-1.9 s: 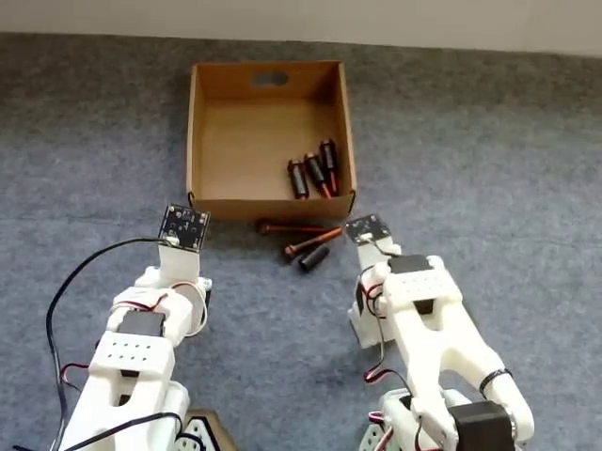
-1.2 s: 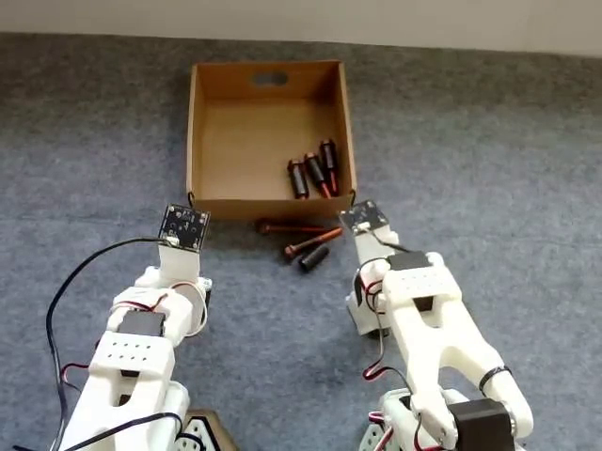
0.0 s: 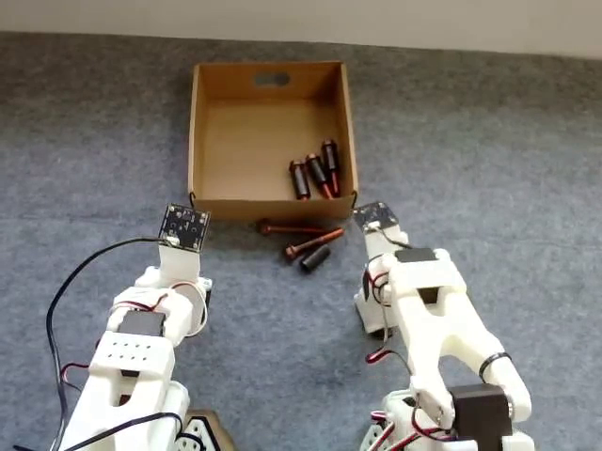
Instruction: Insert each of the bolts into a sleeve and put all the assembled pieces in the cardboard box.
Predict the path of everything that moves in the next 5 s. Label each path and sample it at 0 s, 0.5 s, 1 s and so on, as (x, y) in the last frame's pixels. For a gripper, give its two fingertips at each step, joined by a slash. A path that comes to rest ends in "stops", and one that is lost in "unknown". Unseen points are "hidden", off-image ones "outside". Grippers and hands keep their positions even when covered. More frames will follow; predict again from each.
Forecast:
copper bolt: (314, 242) (314, 242) (314, 242) (314, 242) (314, 242) (314, 242) (319, 241) (323, 239) (324, 239) (326, 242) (326, 244)
black sleeve: (384, 329) (390, 313) (396, 296) (403, 280) (408, 278) stops
black sleeve: (315, 258) (315, 258) (315, 258) (315, 258) (315, 258) (315, 258) (316, 260) (317, 261) (318, 262) (325, 267) (330, 271)
left gripper: (181, 306)/(190, 308) (203, 296)/(213, 299) (226, 285)/(236, 290) (249, 274)/(260, 281) (277, 257)/(293, 264) (277, 250)/(294, 256) (282, 252)/(298, 258) (284, 248)/(301, 255) (285, 243)/(302, 249) (292, 240)/(310, 246) (301, 253)/(318, 259)
right gripper: (376, 333)/(394, 328) (382, 315)/(400, 312) (387, 297)/(407, 295) (392, 279)/(413, 279) (397, 276)/(420, 277) stops

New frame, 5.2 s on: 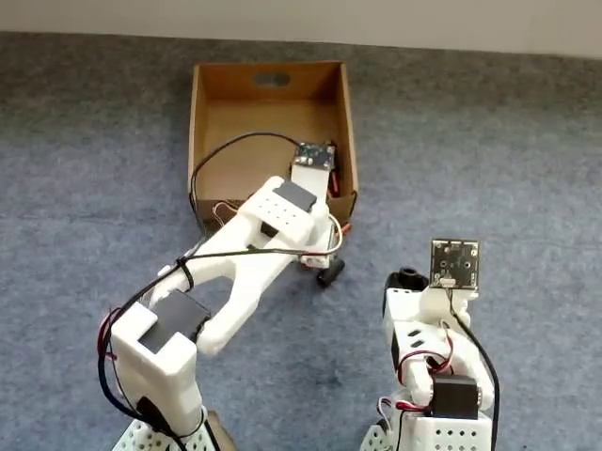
copper bolt: (326, 244) (326, 244) (326, 244) (298, 260) (270, 275) (258, 285) (250, 294) (244, 300) (249, 294) (251, 290) (244, 290)
left gripper: (303, 261)/(321, 267) (301, 250)/(319, 256) (307, 254)/(317, 260) (275, 267)/(286, 274) (244, 279)/(255, 288) (235, 285)/(247, 295) (231, 290)/(246, 300) (229, 293)/(247, 303) (232, 290)/(255, 296) (235, 288)/(259, 290) (233, 286)/(251, 291)

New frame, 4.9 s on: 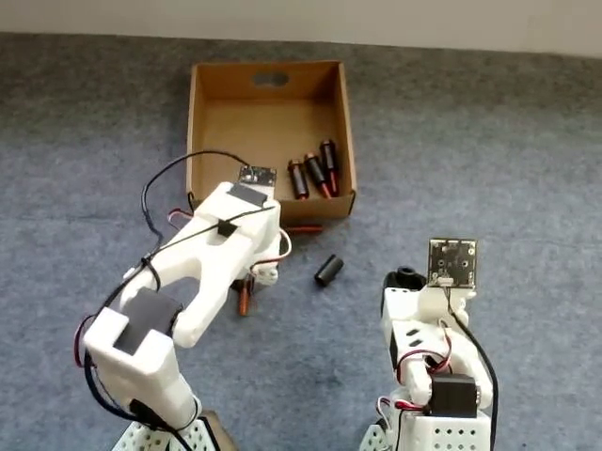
copper bolt: (245, 289) (239, 291) (238, 291) (236, 291) (235, 291) (231, 296) (230, 281) (268, 204) (317, 170) (345, 181) (346, 203)
black sleeve: (405, 278) (405, 278) (405, 278) (405, 278) (405, 278) (405, 280) (407, 271) (368, 235) (352, 226) (350, 226) (347, 229)
left gripper: (234, 286)/(252, 291) (230, 286)/(249, 289) (227, 280)/(248, 282) (226, 277)/(248, 279) (227, 275)/(244, 277) (225, 278)/(238, 279) (223, 265)/(236, 266) (257, 191)/(274, 192) (301, 157)/(322, 157) (330, 166)/(351, 169) (333, 188)/(352, 194)
right gripper: (395, 276)/(417, 277) (395, 276)/(417, 277) (395, 276)/(417, 277) (395, 276)/(417, 277) (395, 276)/(417, 277) (394, 279)/(416, 279) (395, 268)/(418, 268) (355, 229)/(381, 224) (338, 221)/(364, 213) (336, 221)/(362, 213) (332, 223)/(358, 215)

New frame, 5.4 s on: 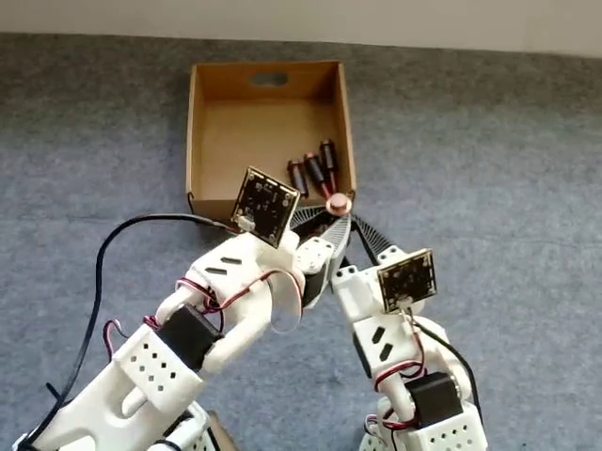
copper bolt: (342, 221) (344, 233) (344, 233) (359, 213) (330, 172) (293, 141) hidden hidden hidden hidden hidden
black sleeve: (343, 232) (343, 233) (343, 233) (359, 210) (329, 169) (292, 137) hidden hidden hidden hidden hidden
left gripper: (330, 208)/(349, 215) (324, 215)/(367, 236) (259, 205)/(278, 212) (173, 270)/(184, 272) (157, 288)/(167, 289) stops
right gripper: (328, 225)/(355, 216) (328, 225)/(356, 217) (328, 225)/(356, 217) (343, 204)/(377, 195) (314, 165)/(345, 159) (280, 136)/(305, 131) (270, 145)/(293, 140) (270, 162)/(290, 158) (273, 172)/(292, 169) (279, 172)/(298, 171) (273, 179)/(292, 176)

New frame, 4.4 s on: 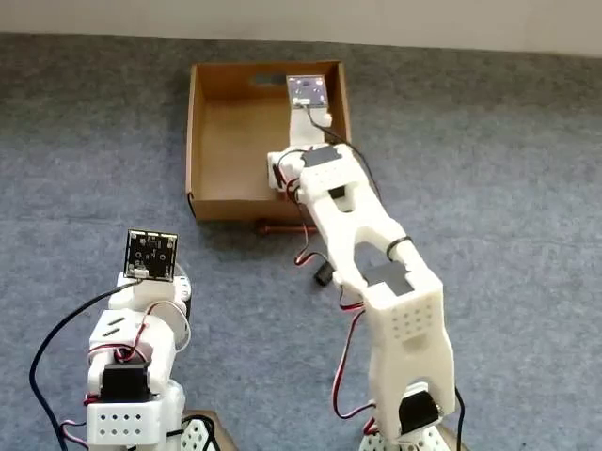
black sleeve: (328, 271) (328, 271) (328, 271) (328, 271) (328, 271) (328, 271) (328, 272) (326, 273) (332, 287) (342, 297) hidden
right gripper: (280, 171)/(299, 170) (274, 177)/(293, 175) (269, 173)/(294, 171) (271, 170)/(298, 167) (288, 199)/(314, 196) (312, 247)/(338, 245) (311, 265)/(337, 266) (313, 278)/(338, 277) (321, 295)/(344, 289) (335, 306)/(358, 297) (339, 306)/(362, 297)

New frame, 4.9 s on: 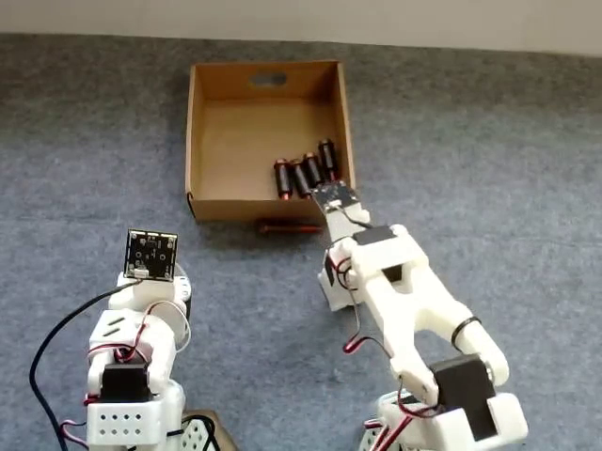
black sleeve: hidden hidden hidden hidden (357, 313) hidden hidden hidden hidden (371, 275) (377, 273)
right gripper: (339, 305)/(362, 297) (338, 306)/(362, 297) (338, 308)/(362, 298) (339, 311)/(364, 301) (343, 318)/(368, 309) (347, 327)/(372, 318) (343, 319)/(368, 309) (345, 321)/(364, 314) (351, 303)/(371, 296) (357, 284)/(379, 279) (365, 273)/(388, 270)

